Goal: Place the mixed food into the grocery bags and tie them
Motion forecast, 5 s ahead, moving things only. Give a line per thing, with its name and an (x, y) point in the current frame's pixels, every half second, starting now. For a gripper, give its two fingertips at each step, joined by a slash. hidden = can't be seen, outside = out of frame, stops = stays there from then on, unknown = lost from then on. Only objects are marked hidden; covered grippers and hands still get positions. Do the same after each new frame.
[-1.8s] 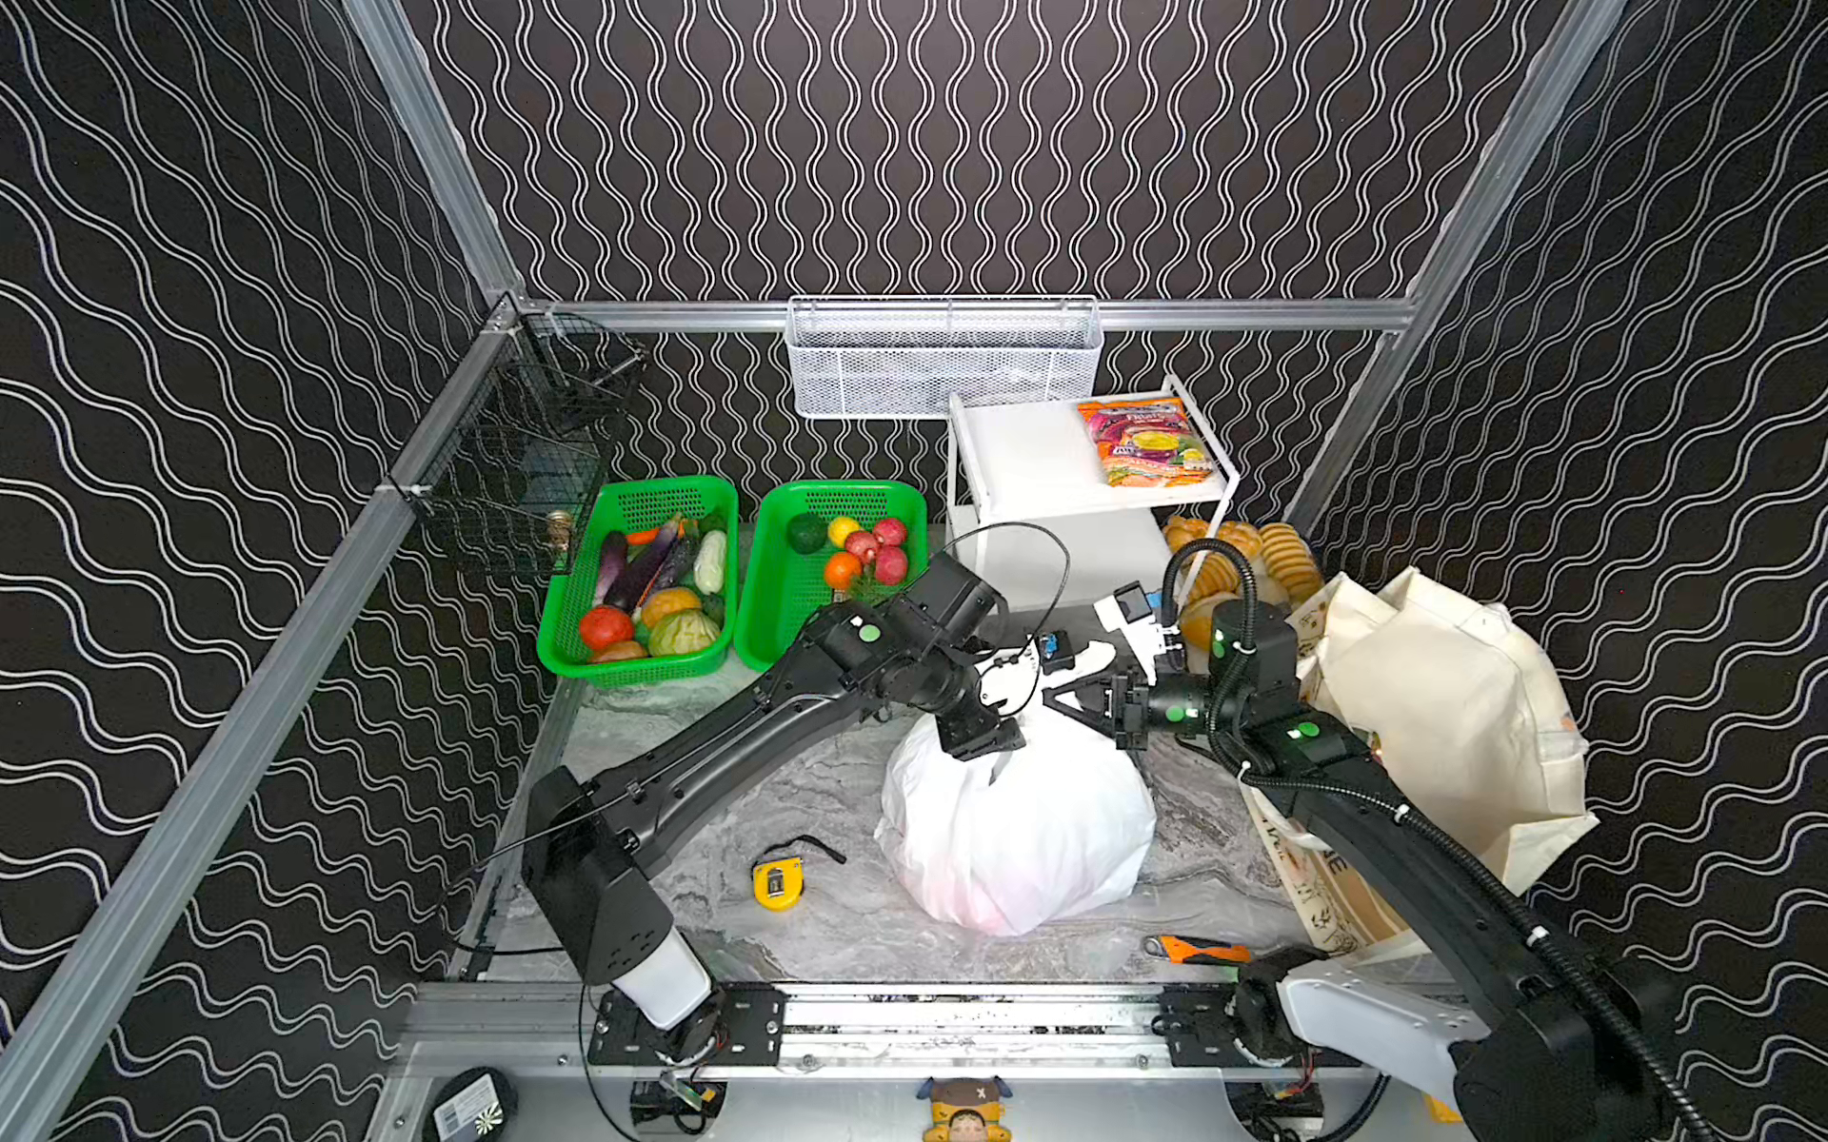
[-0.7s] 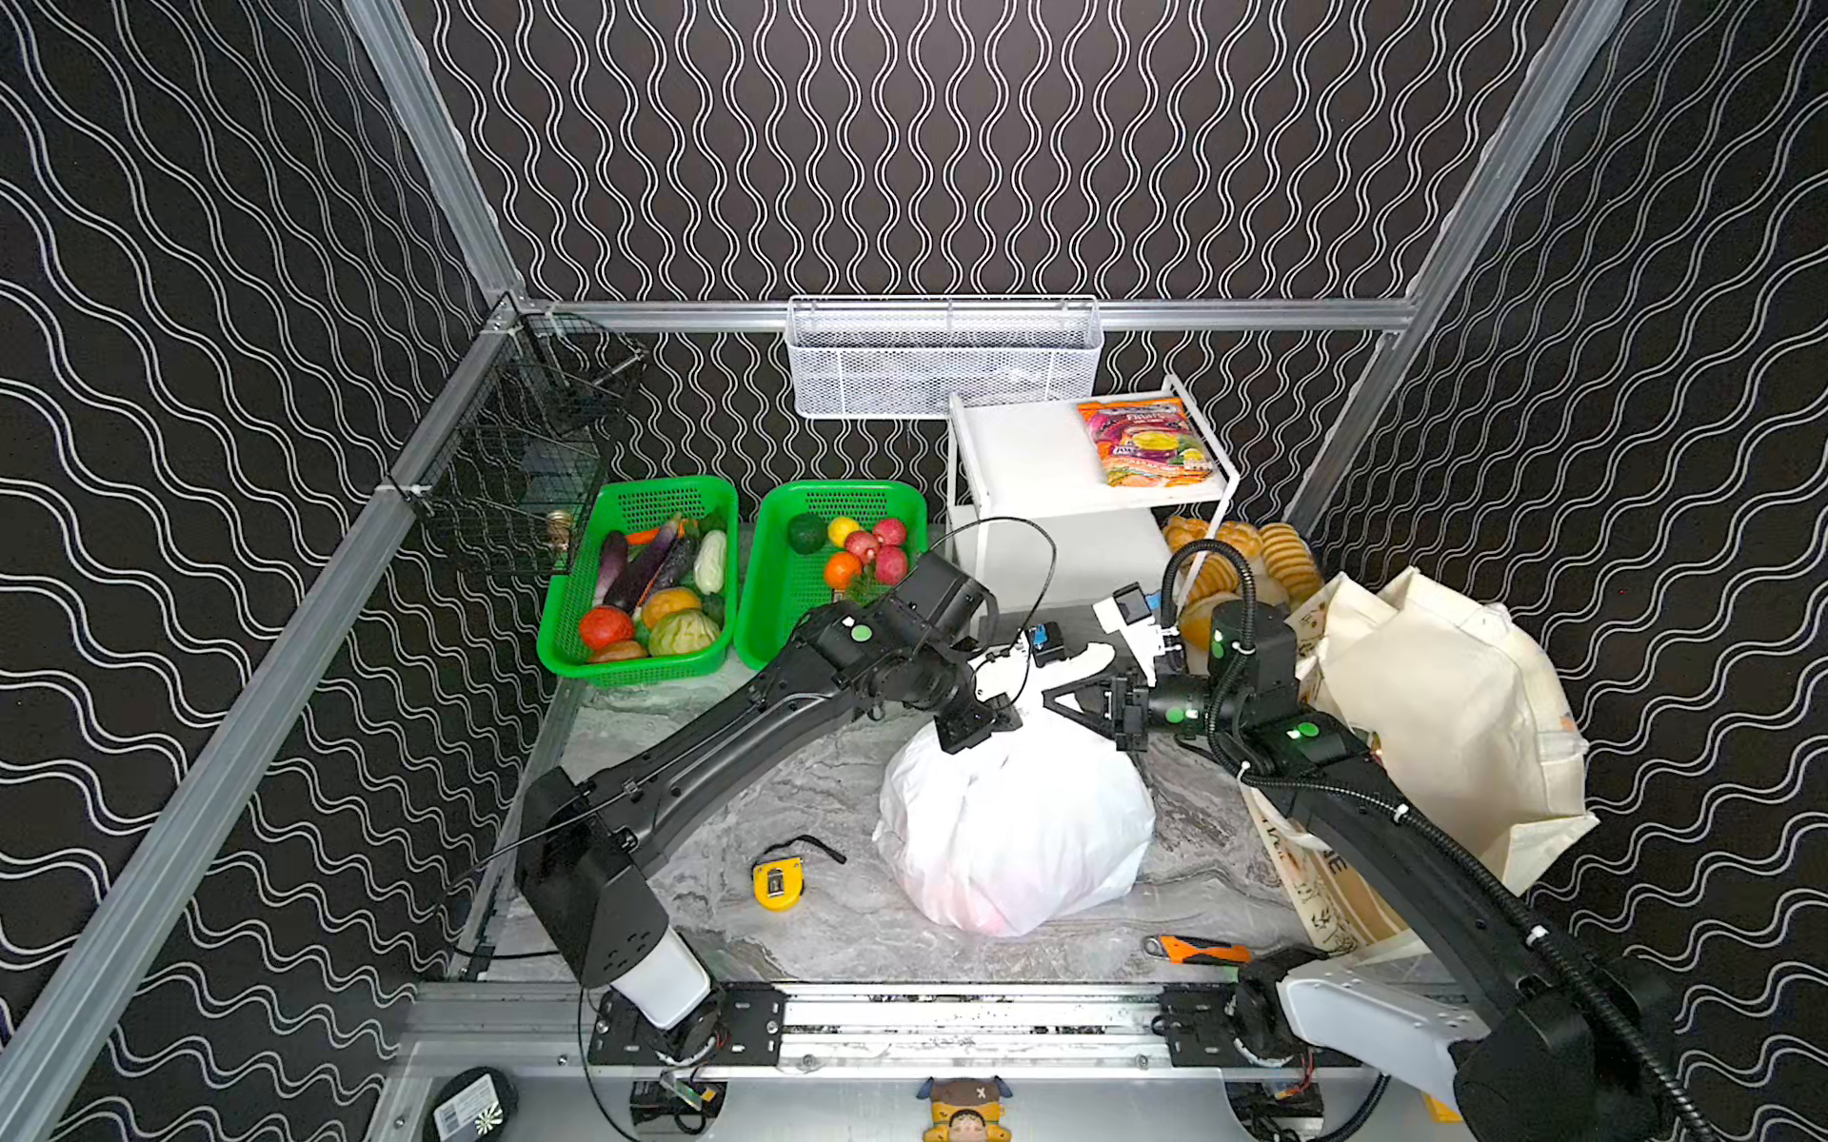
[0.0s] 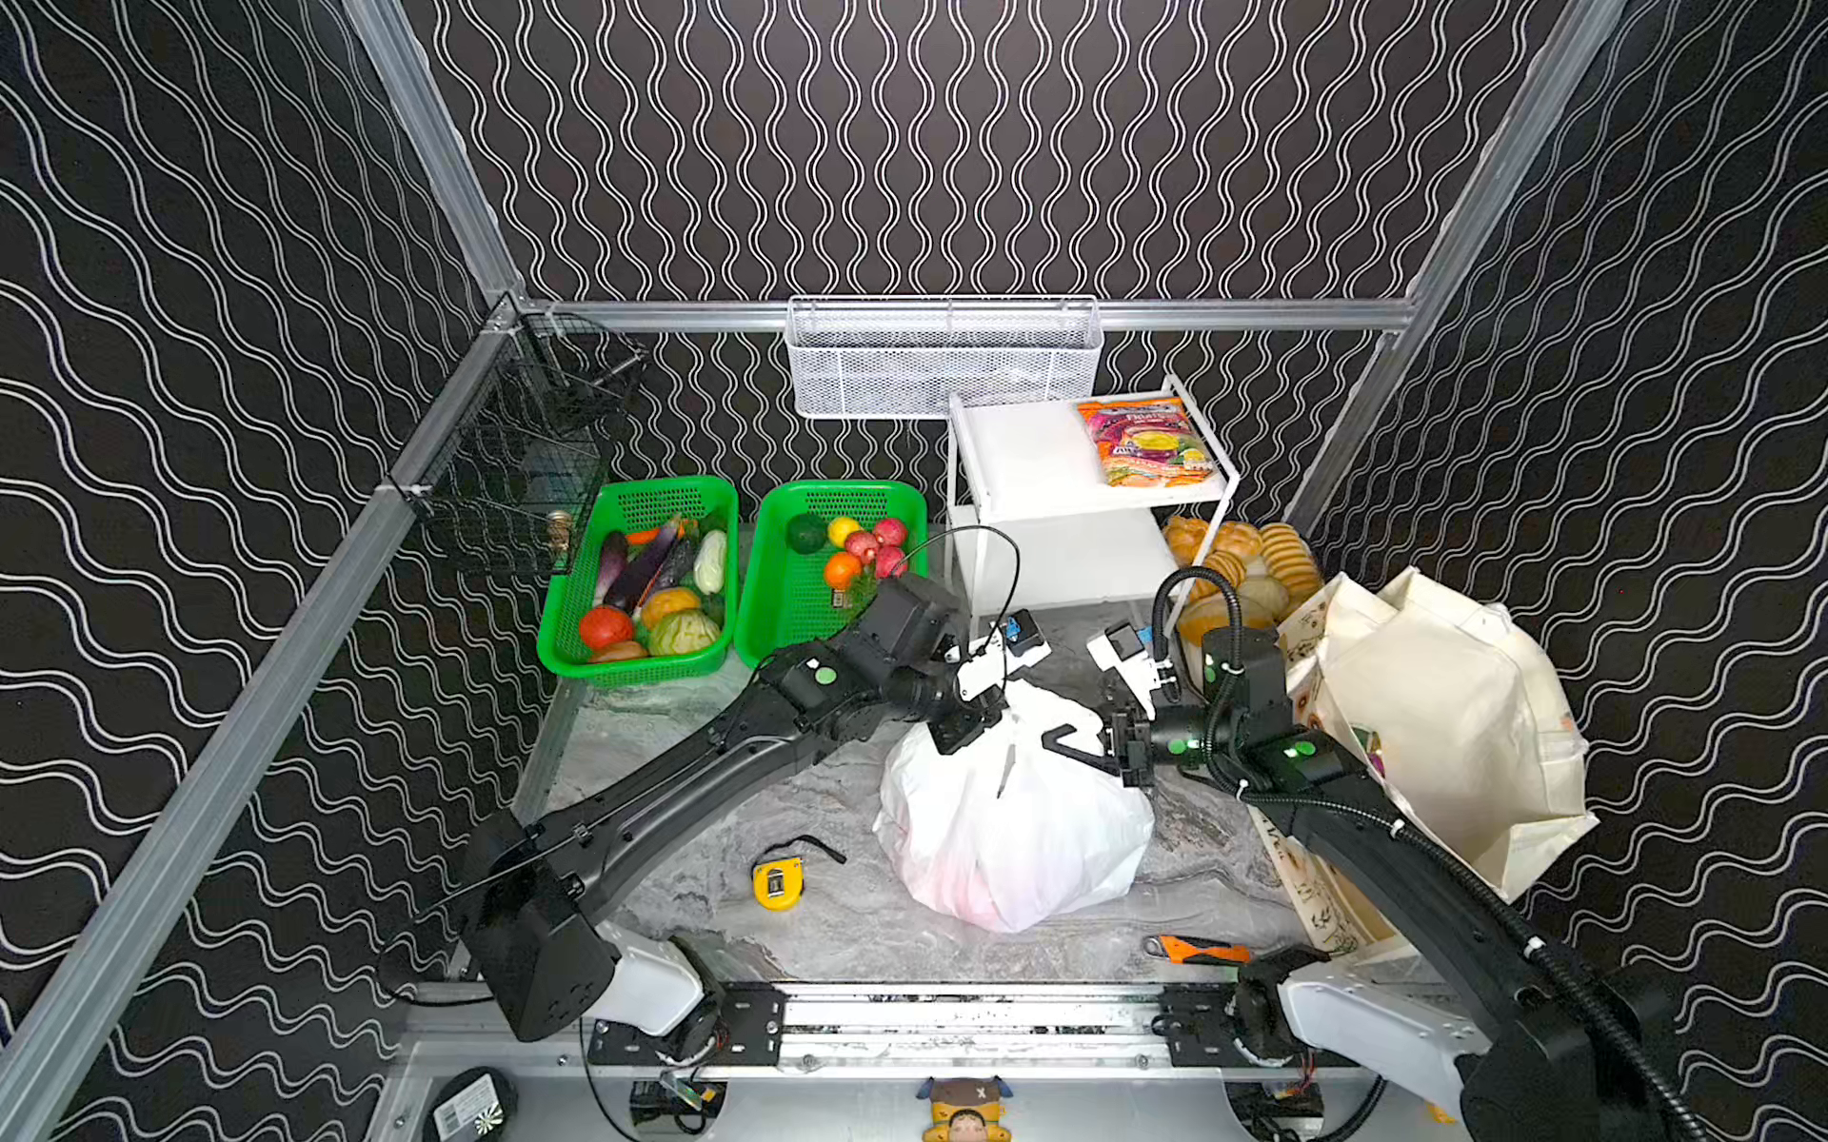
right gripper: (1040, 742)/(1068, 728) (1051, 767)/(1077, 734) (1066, 782)/(1090, 736) (1055, 758)/(1077, 726) (1034, 749)/(1052, 723) (1036, 745)/(1050, 716) (1040, 742)/(1048, 711) (1037, 740)/(1047, 711) (1036, 744)/(1034, 714) (1022, 764)/(1031, 715) (1052, 745)/(1074, 699)

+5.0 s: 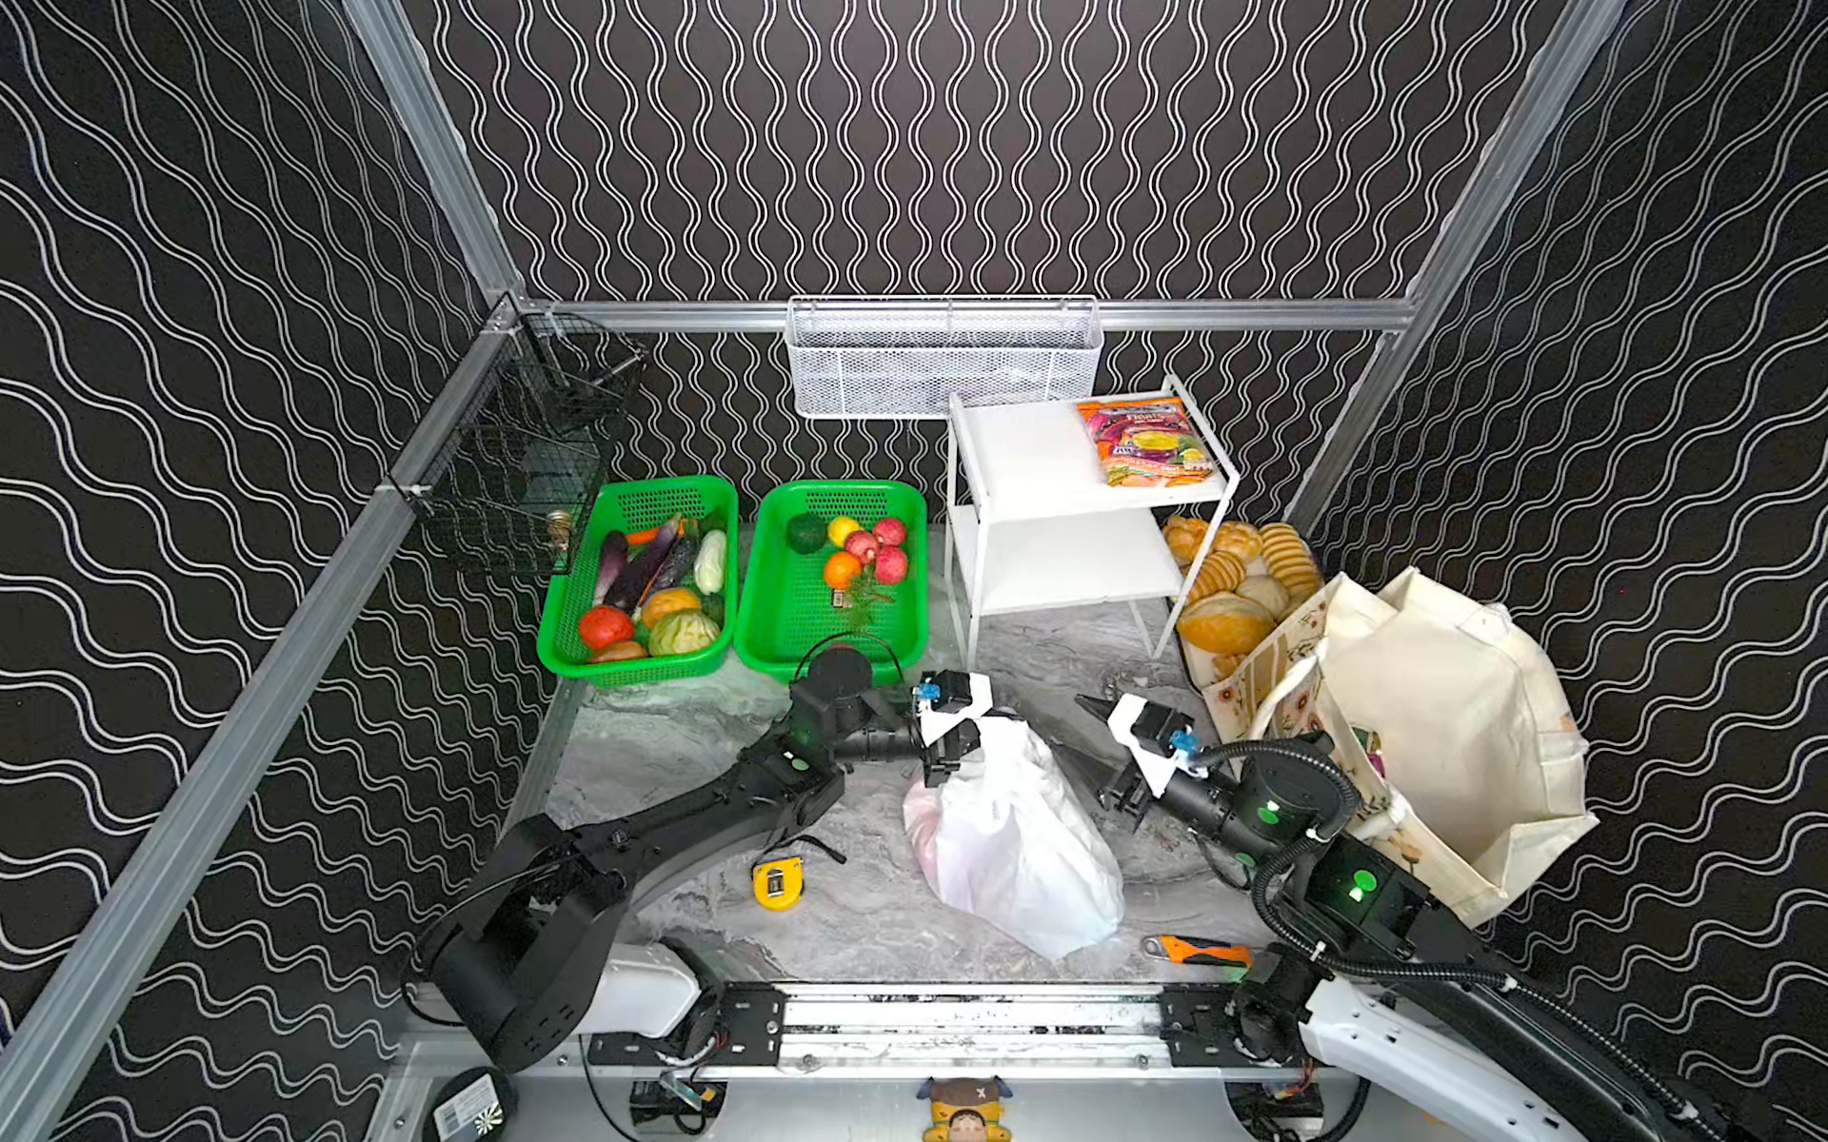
left gripper: (985, 737)/(985, 722) (988, 725)/(985, 714) (991, 719)/(988, 708) stops
right gripper: (1054, 745)/(1077, 697) (1020, 739)/(1034, 728) (1037, 719)/(1045, 714) (1025, 705)/(1031, 694) (1025, 702)/(1031, 694) (1037, 702)/(1045, 693) (1050, 702)/(1060, 692) (1057, 742)/(1068, 734) (1028, 749)/(1035, 736) (1055, 749)/(1065, 727) (1042, 739)/(1051, 716)

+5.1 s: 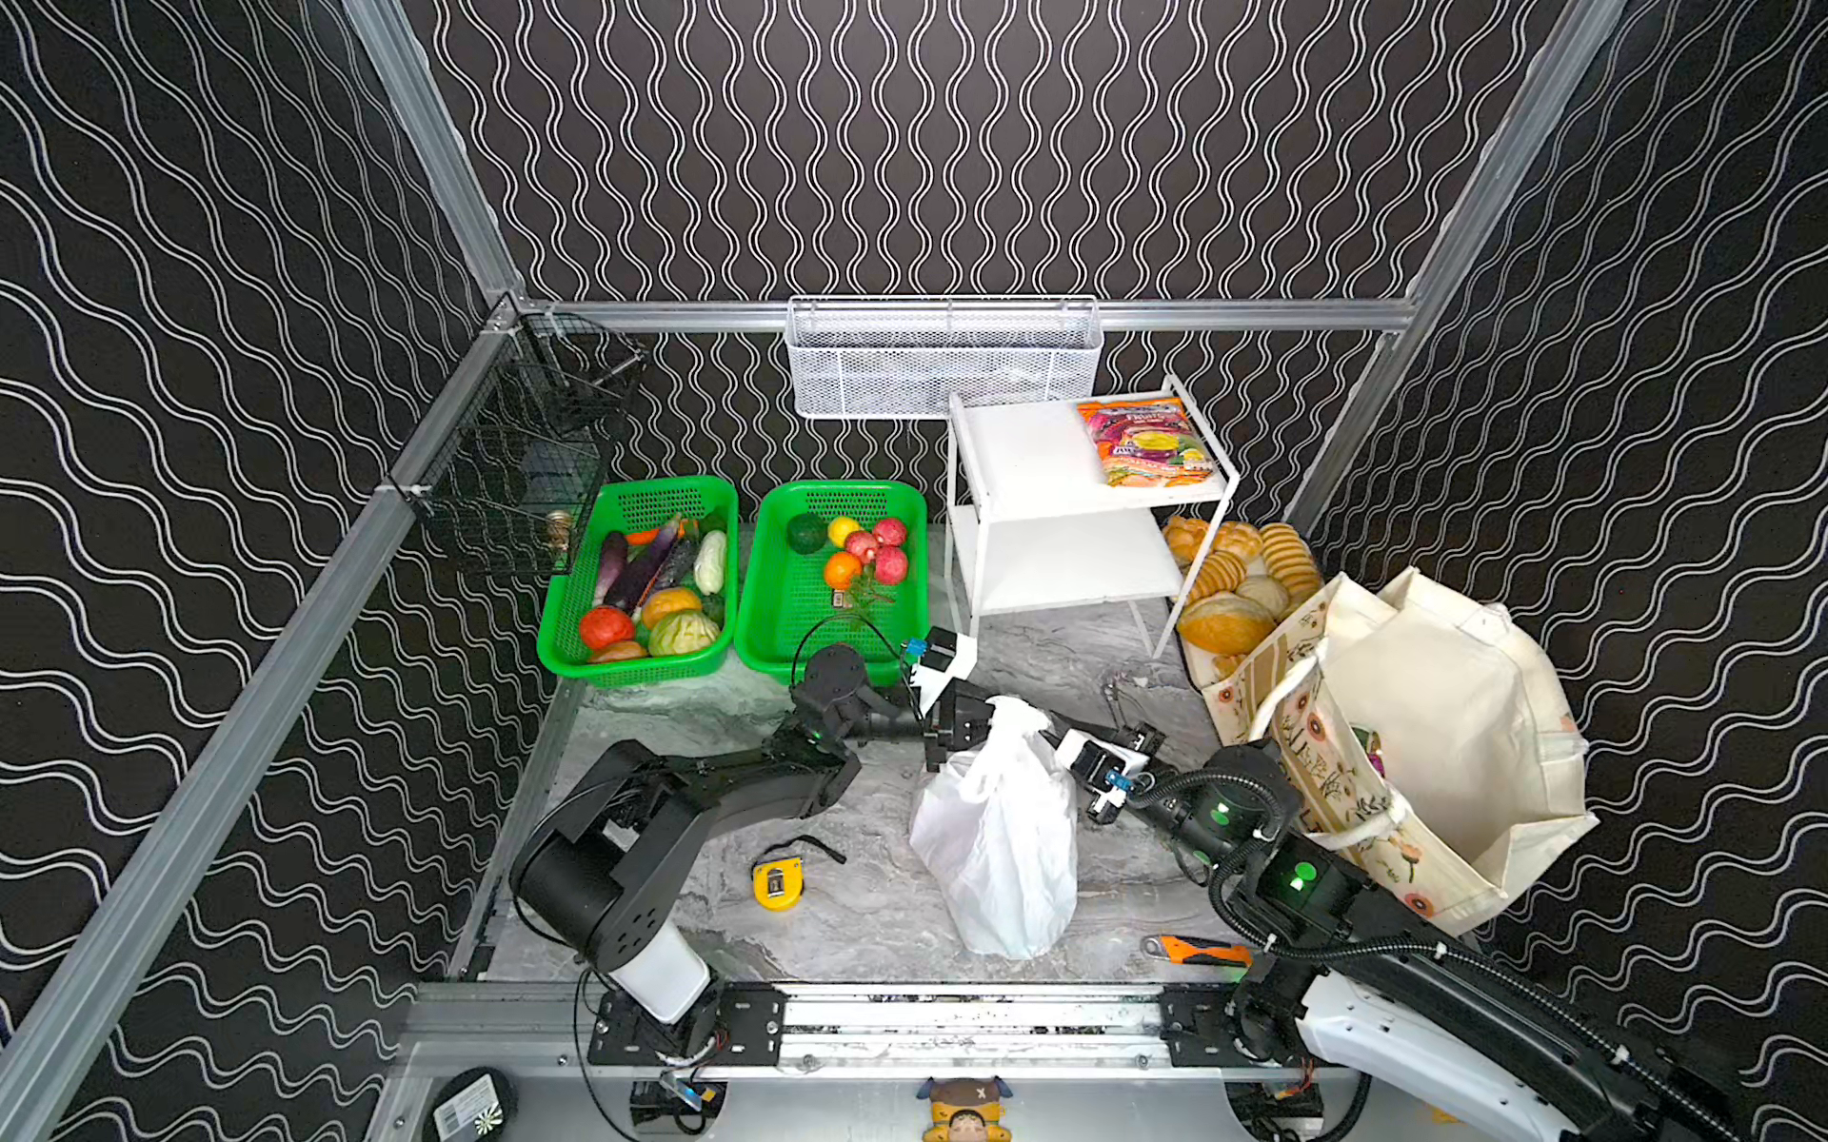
left gripper: (1002, 717)/(1000, 705) (998, 729)/(998, 715) (993, 735)/(993, 721) (993, 737)/(993, 722) (996, 740)/(994, 726) (997, 740)/(992, 726) (997, 739)/(992, 725) (1000, 737)/(994, 722) (1004, 737)/(998, 722) (1007, 744)/(1000, 716) (1008, 754)/(1000, 708)

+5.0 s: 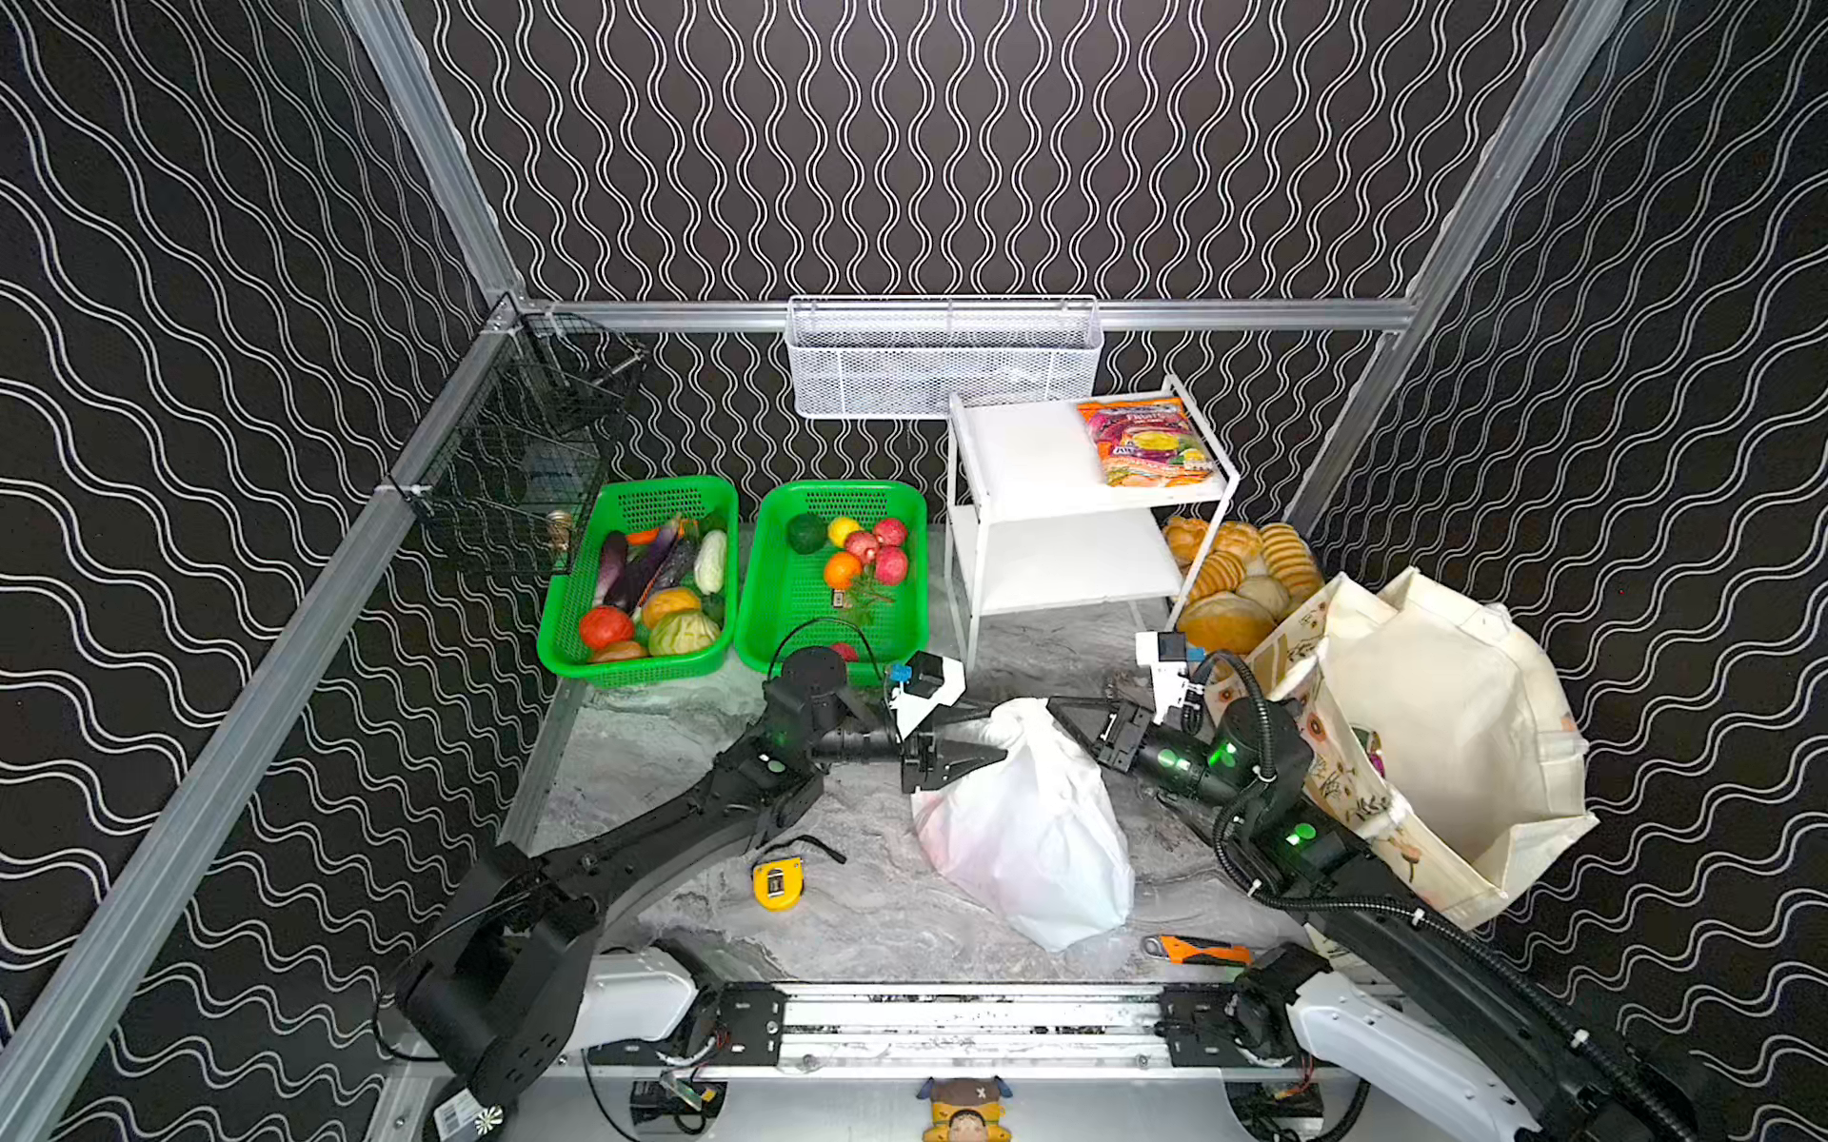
left gripper: (1008, 754)/(1000, 708) (1011, 728)/(1002, 711) (1011, 728)/(1005, 714) (1009, 730)/(1005, 716) (1008, 731)/(1005, 717) (1008, 731)/(1005, 717) (1009, 731)/(1006, 717) (1013, 731)/(1009, 717) (1017, 740)/(1008, 717) (1012, 780)/(992, 725) (1029, 790)/(1011, 756)
right gripper: (1045, 708)/(1051, 699) (1034, 717)/(1043, 705) (1037, 751)/(1043, 739) (1067, 730)/(1074, 719) (1066, 718)/(1074, 708) (1051, 720)/(1060, 711) (1050, 731)/(1058, 720) (1047, 719)/(1053, 710) (1053, 714)/(1062, 705) (1063, 702)/(1071, 693) (1063, 700)/(1072, 692)

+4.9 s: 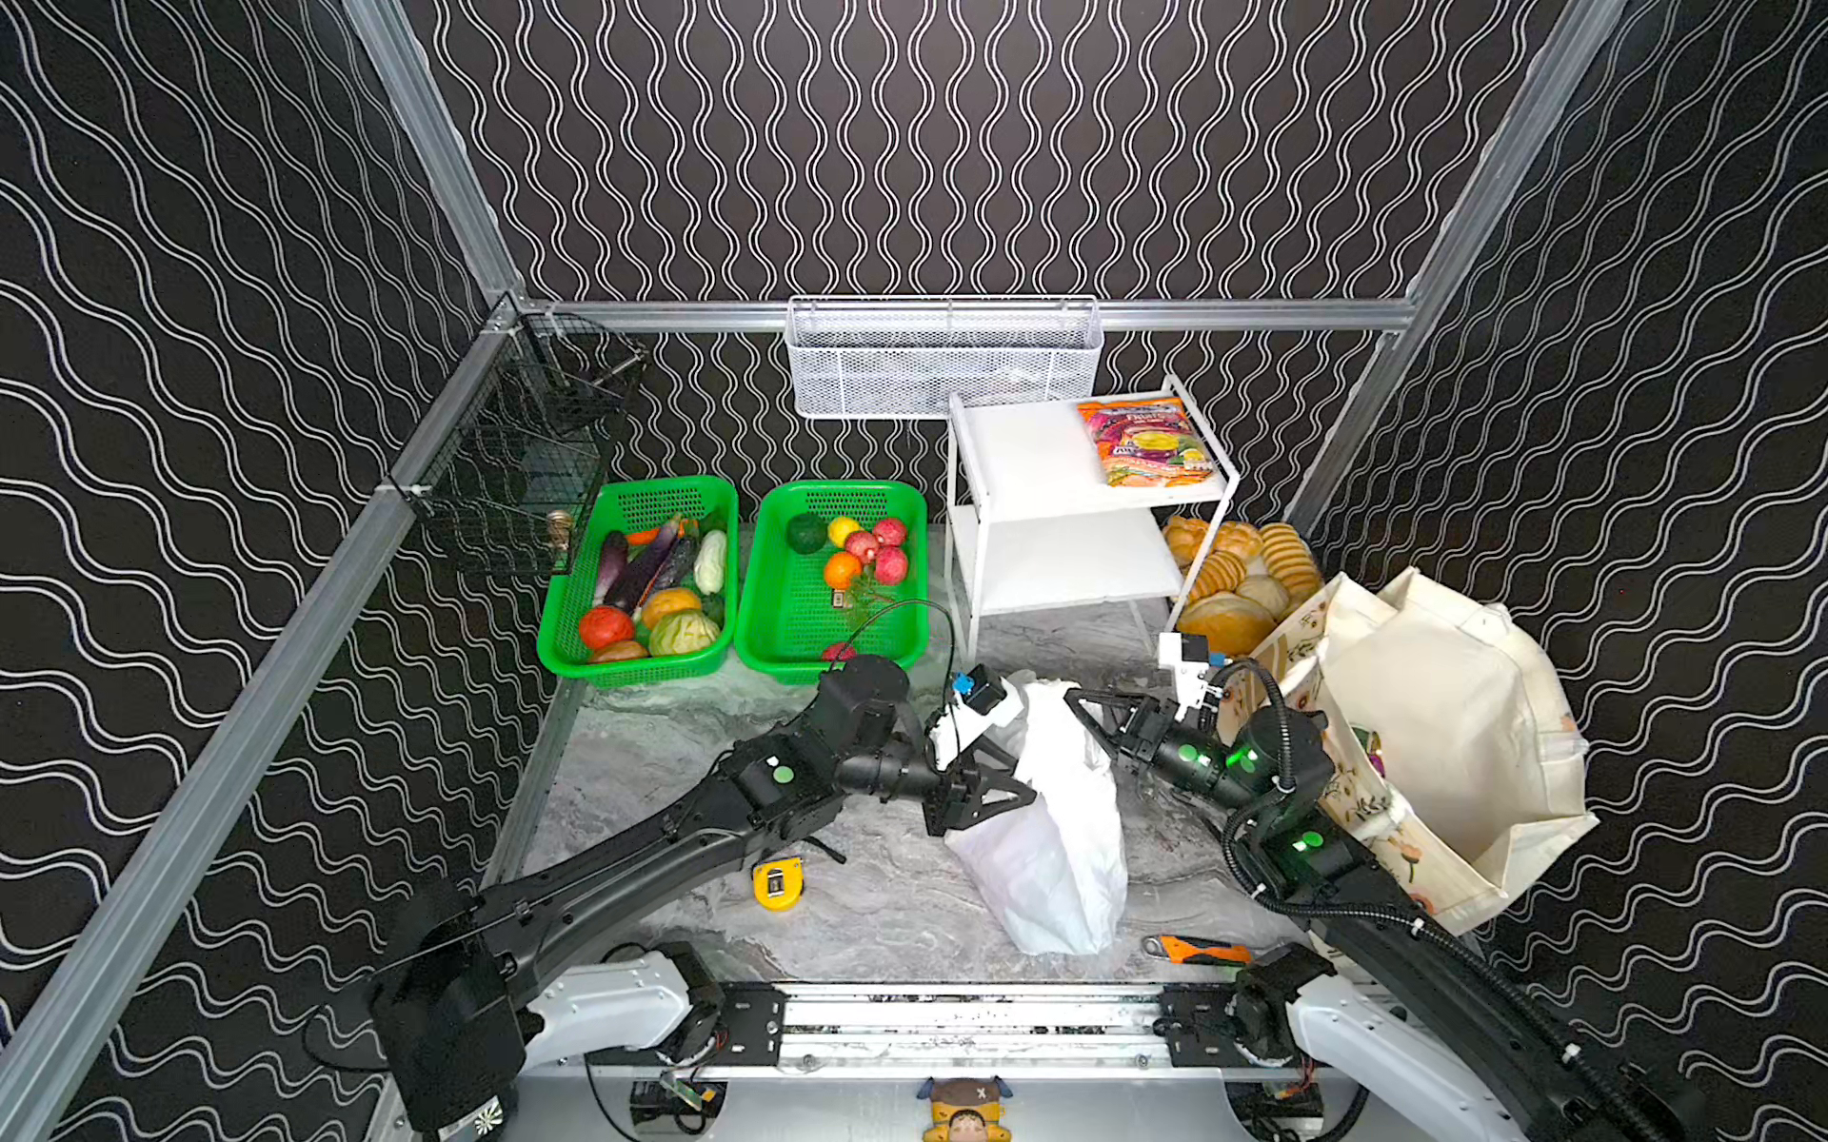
left gripper: (1037, 794)/(1020, 759) (996, 775)/(975, 740) (963, 759)/(940, 719) (996, 743)/(979, 716) (1029, 726)/(1018, 712) (1039, 719)/(1032, 711) stops

